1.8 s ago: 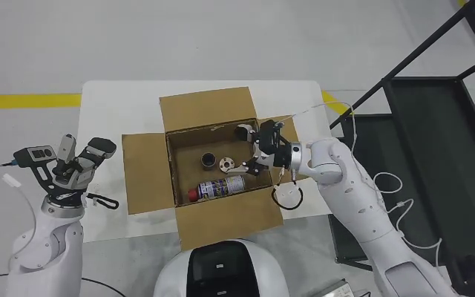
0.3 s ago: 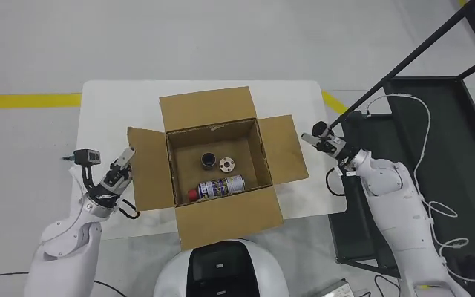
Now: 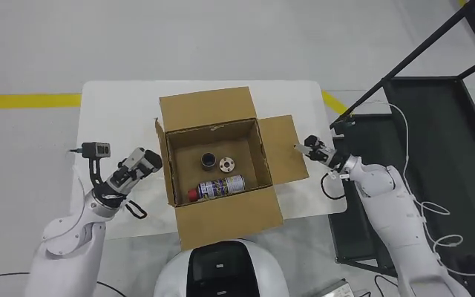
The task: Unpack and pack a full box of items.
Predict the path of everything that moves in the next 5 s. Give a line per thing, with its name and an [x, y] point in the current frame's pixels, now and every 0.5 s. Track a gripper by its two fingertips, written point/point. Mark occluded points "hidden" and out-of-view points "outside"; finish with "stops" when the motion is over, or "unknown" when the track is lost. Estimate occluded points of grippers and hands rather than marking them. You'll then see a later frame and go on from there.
robot's left gripper: [161, 153]/[140, 151] [177, 152]/[166, 147] [179, 150]/[172, 146] [176, 151]/[169, 148] [178, 156]/[180, 153] [170, 147]/[162, 143] [139, 132]/[123, 127] [140, 133]/[125, 127] [137, 114]/[132, 103] [140, 114]/[135, 101] [150, 117]/[153, 102]
robot's right gripper: [295, 147]/[305, 139] [286, 160]/[293, 145] [274, 177]/[272, 145] [238, 191]/[243, 157] [235, 188]/[244, 154] [243, 184]/[245, 149] [262, 190]/[258, 161] [261, 193]/[258, 165] [280, 211]/[271, 198] [284, 210]/[274, 199] [299, 195]/[291, 197]

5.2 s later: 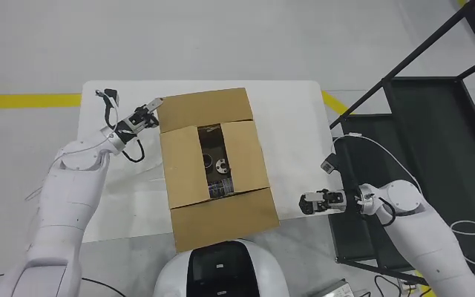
cardboard box: [215, 166] [217, 168] [218, 174] [222, 182] [222, 182] [222, 182] [222, 182] [222, 182] [221, 180] [219, 175] [218, 172]
clear tape strip: [132, 179] [134, 180] [134, 182] [134, 189] stops
robot's left gripper: [158, 115]/[161, 100] [164, 113]/[153, 100] [168, 121]/[157, 118] [168, 130]/[165, 134] [172, 131]/[163, 141] [179, 152]/[180, 156] [179, 136]/[170, 140] [129, 106]/[102, 108] [121, 104]/[96, 103] [118, 104]/[94, 103] [113, 105]/[89, 106]
robot's right gripper: [306, 196]/[298, 204] [286, 204]/[287, 215] [296, 204]/[278, 220] [300, 194]/[271, 210] [307, 186]/[273, 199] [334, 176]/[294, 187] [309, 180]/[288, 188] [300, 179]/[296, 189] [281, 200]/[284, 209] [282, 205]/[267, 219] [265, 174]/[251, 183]

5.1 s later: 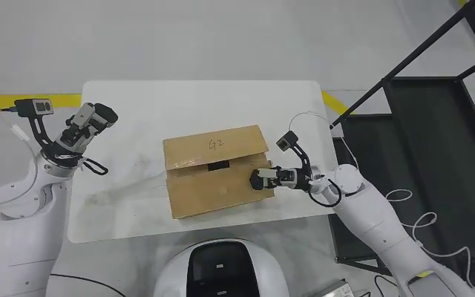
cardboard box: [218, 172] [218, 172] [218, 170] [216, 168] [215, 164] [215, 164] [215, 164] [215, 164] [216, 161] [216, 155] [216, 155]
clear tape strip: [132, 189] [132, 189] [132, 189] [132, 191] [132, 195] [132, 195] [132, 195] [132, 195] [133, 187] [134, 174] [134, 174]
robot's left gripper: [113, 106]/[89, 107] [116, 110]/[96, 112] [119, 111]/[99, 114] [116, 114]/[97, 118] [113, 115]/[95, 119] [149, 149]/[127, 161] [178, 206]/[158, 209] [194, 229]/[189, 224] [185, 216]/[183, 214] [177, 199]/[171, 198] [152, 165]/[115, 172]
robot's right gripper: [261, 172]/[249, 179] [252, 177]/[247, 180] [253, 224]/[252, 218] [238, 211]/[244, 199] [241, 230]/[243, 212] [271, 203]/[258, 184] [319, 162]/[292, 152] [328, 163]/[299, 154] [326, 165]/[298, 156] [325, 164]/[297, 156] [304, 169]/[283, 162]

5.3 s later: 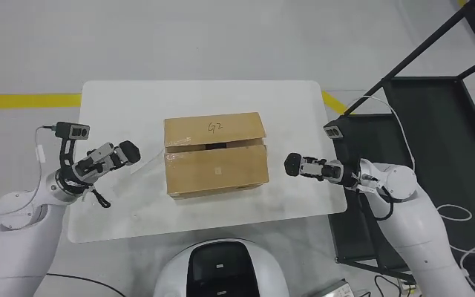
robot's left gripper: [140, 147]/[109, 148] [135, 148]/[107, 144] [135, 147]/[108, 143] [135, 147]/[108, 143] [135, 147]/[108, 143] [135, 147]/[108, 143] [135, 147]/[108, 143] [142, 158]/[125, 150] [143, 172]/[123, 161] [143, 172]/[123, 161] [147, 192]/[127, 179]
robot's right gripper: [304, 169]/[283, 162] [261, 136]/[261, 142] [257, 132]/[259, 141] [246, 126]/[261, 141] [237, 130]/[253, 144] stops

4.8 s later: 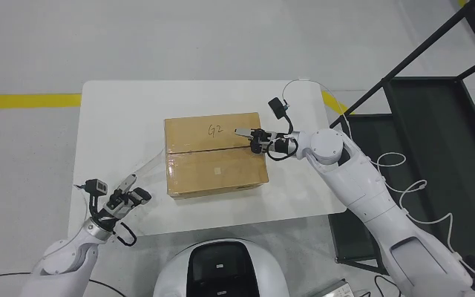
clear tape strip: [134, 174] [134, 174] [134, 174] [133, 173] [130, 166] [133, 156] [148, 152] [167, 154] [186, 155] [191, 159] [194, 162]
robot's left gripper: [149, 189]/[133, 176] [151, 186]/[129, 173] [149, 178]/[129, 166] [143, 173]/[132, 166] [134, 164]/[134, 164] [139, 156]/[139, 156] [175, 151]/[175, 151] [196, 153]/[197, 153] [203, 158]/[204, 158] [198, 158]/[212, 159] [210, 167]/[227, 170]

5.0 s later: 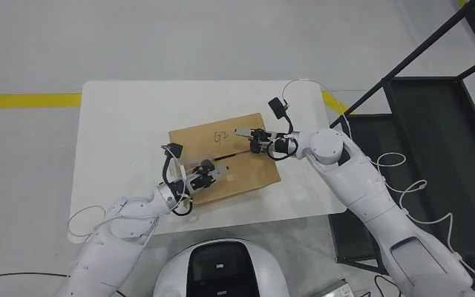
clear tape strip: [194, 162] [194, 162] [194, 162] [194, 162] [195, 162] [198, 160] [203, 158] [208, 156] stops
robot's left gripper: [210, 167]/[227, 170] [210, 167]/[225, 176] [213, 167]/[225, 174] [213, 167]/[225, 174] [213, 167]/[225, 174] [226, 163]/[244, 170] [241, 159]/[263, 164] [253, 155]/[277, 162] [255, 155]/[279, 164] [246, 158]/[266, 174] [211, 158]/[220, 177]
robot's right gripper: [235, 129]/[251, 144] [235, 129]/[251, 144] [235, 129]/[251, 144] [236, 129]/[252, 144] [268, 126]/[271, 142] [284, 128]/[281, 145] [288, 127]/[288, 145] [295, 123]/[295, 141] stops

